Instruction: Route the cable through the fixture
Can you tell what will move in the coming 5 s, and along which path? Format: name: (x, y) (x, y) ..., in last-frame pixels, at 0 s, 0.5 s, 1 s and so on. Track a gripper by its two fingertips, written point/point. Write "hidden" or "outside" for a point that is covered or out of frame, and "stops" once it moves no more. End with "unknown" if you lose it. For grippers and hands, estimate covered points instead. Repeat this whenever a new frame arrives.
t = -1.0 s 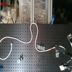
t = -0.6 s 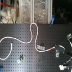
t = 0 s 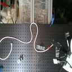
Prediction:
white cable with red marker: (31, 41) (30, 41) (30, 41) (30, 41) (30, 41) (30, 41) (30, 41) (30, 41) (30, 41) (29, 41) (28, 41)
robot's right gripper: (63, 32)/(64, 31) (58, 32)/(59, 31) (54, 31)/(54, 31) (53, 32)/(53, 31) (53, 32)/(54, 32) (53, 31)/(54, 31) (54, 31)/(54, 31) (53, 31)/(54, 31) (52, 33)/(53, 33) (52, 34)/(52, 34) (49, 34)/(50, 34)

